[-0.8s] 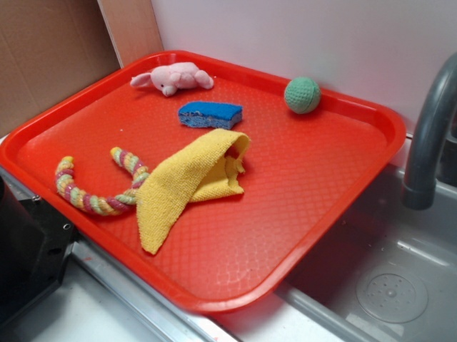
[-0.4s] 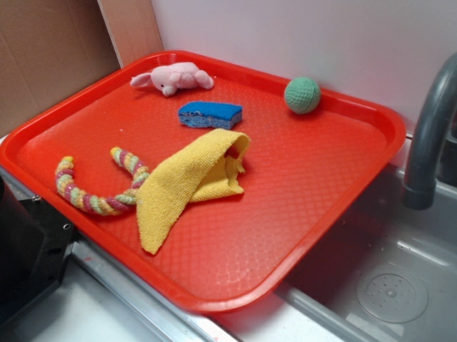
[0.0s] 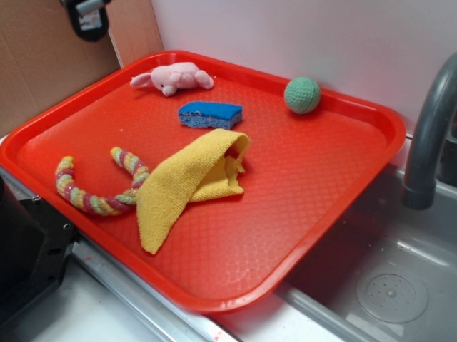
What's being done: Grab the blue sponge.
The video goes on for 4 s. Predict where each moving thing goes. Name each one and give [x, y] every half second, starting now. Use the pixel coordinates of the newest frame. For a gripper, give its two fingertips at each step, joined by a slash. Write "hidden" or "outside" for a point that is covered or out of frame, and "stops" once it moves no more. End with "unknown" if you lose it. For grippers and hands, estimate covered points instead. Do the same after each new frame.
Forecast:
blue sponge: [211, 115] [211, 115] [211, 115] [211, 115] [213, 114] [212, 110] [181, 79] [97, 34] [51, 9]
robot's right gripper: [93, 12]/[107, 35] [141, 29]/[137, 58] [154, 36]/[144, 65] [204, 63]/[180, 96] [226, 103]/[202, 130] [224, 115]/[209, 132] [192, 80]/[175, 99] [106, 37]/[101, 54] [51, 9]/[67, 22]

